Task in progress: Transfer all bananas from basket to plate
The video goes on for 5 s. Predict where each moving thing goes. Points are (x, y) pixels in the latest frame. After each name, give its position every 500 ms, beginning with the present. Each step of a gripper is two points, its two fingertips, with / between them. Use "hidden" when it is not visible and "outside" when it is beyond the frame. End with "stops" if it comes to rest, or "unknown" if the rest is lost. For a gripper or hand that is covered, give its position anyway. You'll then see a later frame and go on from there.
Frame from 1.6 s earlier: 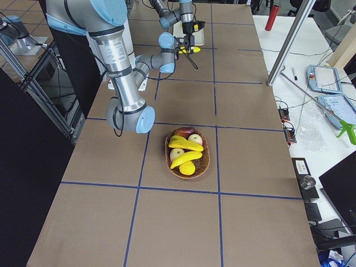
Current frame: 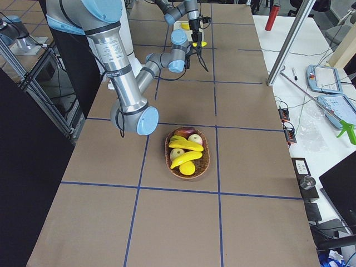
yellow banana: (196, 44) (195, 38) (193, 32) stops
robot's left gripper: (198, 48)/(200, 48) (199, 41)/(201, 42) (196, 34)/(198, 36) (191, 30)/(193, 32) (191, 27)/(193, 30) (192, 28)/(194, 31) (194, 27)/(195, 29) (195, 27)/(197, 30) (195, 25)/(198, 29) (195, 21)/(199, 25) (197, 14)/(198, 19)
robot's right gripper: (190, 53)/(189, 66) (197, 64)/(197, 76) (204, 73)/(206, 84) (211, 79)/(213, 90) (212, 80)/(215, 92) (212, 80)/(216, 92) (212, 80)/(216, 92) (212, 80)/(216, 91) (213, 80)/(216, 91) (214, 81)/(217, 92) (218, 87)/(224, 99)

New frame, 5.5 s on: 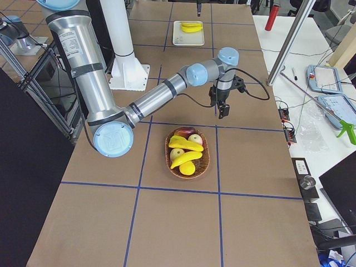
yellow banana: (186, 145) (186, 145) (186, 145) (186, 145) (186, 145) (186, 145) (186, 145) (186, 145) (187, 144) (190, 136) (193, 128)
robot's right gripper: (213, 105)/(220, 117) (205, 122)/(210, 136) (197, 129)/(199, 143) (190, 134)/(192, 147) (187, 136)/(188, 148) (186, 138)/(187, 149) (185, 140)/(186, 149) (184, 141)/(185, 149) (185, 141)/(185, 147) (183, 132)/(183, 138) (188, 123)/(188, 129)

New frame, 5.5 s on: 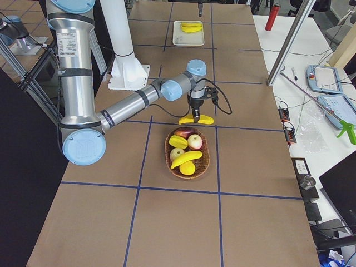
yellow banana: (196, 120) (201, 110) (205, 101) (206, 93) (207, 86) (207, 81) (207, 76) (205, 71) (203, 65) (200, 61) (198, 58)
robot's left gripper: (200, 11)/(200, 16) (201, 11)/(201, 16) (202, 11)/(202, 15) (204, 12)/(204, 16) (205, 14)/(204, 17) (204, 17)/(203, 19) (201, 24)/(200, 25) (199, 29)/(198, 28) (197, 33)/(193, 31) (196, 38)/(189, 34) (194, 43)/(186, 39)
robot's right gripper: (197, 113)/(198, 119) (201, 106)/(201, 111) (203, 97)/(203, 103) (205, 89)/(204, 96) (206, 79)/(205, 85) (206, 73)/(205, 79) (205, 68)/(203, 75) (202, 63)/(200, 69) (201, 59)/(200, 65) (200, 55)/(199, 60) (199, 53)/(198, 59)

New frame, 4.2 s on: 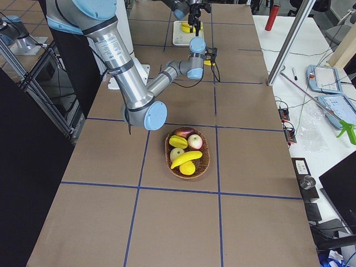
yellow banana: (201, 62) (199, 59) (198, 57) (197, 56) (197, 54) (196, 54) (196, 54) (196, 54) (197, 54) (198, 54) hidden
robot's left gripper: (197, 35)/(192, 32) (195, 41)/(187, 37) (194, 44)/(185, 39) (191, 48)/(183, 44) (190, 51)/(182, 47) (189, 52)/(182, 49) (188, 52)/(183, 50) (188, 52)/(184, 50) (188, 51)/(185, 50) (190, 52)/(187, 50) (194, 50)/(191, 50)
robot's right gripper: (201, 57)/(200, 63) (199, 53)/(198, 59) (198, 52)/(197, 58) (197, 50)/(195, 56) (196, 48)/(195, 54) (196, 48)/(195, 54) (196, 48)/(195, 54) (196, 48)/(195, 54) (196, 46)/(194, 55) (200, 45)/(198, 58) (206, 52)/(203, 65)

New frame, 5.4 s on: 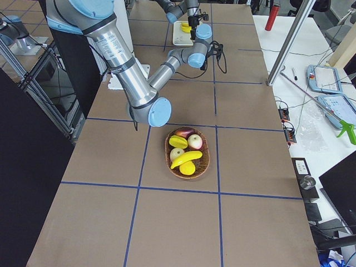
yellow banana: hidden hidden hidden (192, 26) (192, 27) (192, 28) (191, 30) (192, 31) (192, 33) stops
robot's left gripper: (197, 44)/(195, 45) (195, 34)/(195, 36) (192, 25)/(191, 27) (190, 25)/(189, 27) (190, 28)/(189, 30) (190, 30)/(189, 32) (189, 30)/(188, 32) (188, 30)/(187, 32) (187, 31)/(185, 33) (187, 31)/(185, 33) (188, 27)/(185, 30)
robot's right gripper: (207, 57)/(204, 69) (207, 64)/(205, 76) (206, 71)/(206, 81) (205, 74)/(206, 84) stops

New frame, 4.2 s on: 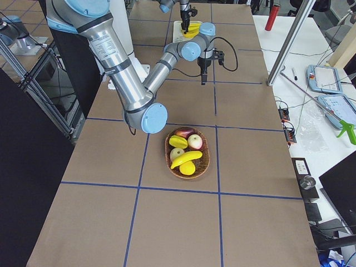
robot's left gripper: (187, 31)/(185, 33) (187, 30)/(184, 33) (191, 24)/(189, 27) (196, 21)/(194, 24) stops
robot's right gripper: (202, 74)/(203, 84) (202, 74)/(203, 84) (207, 74)/(208, 85) (208, 90)/(213, 101) (201, 116)/(208, 128) (192, 132)/(203, 143) (192, 144)/(203, 155) (193, 145)/(203, 155) (193, 147)/(202, 157) (192, 148)/(201, 158) (192, 150)/(198, 157)

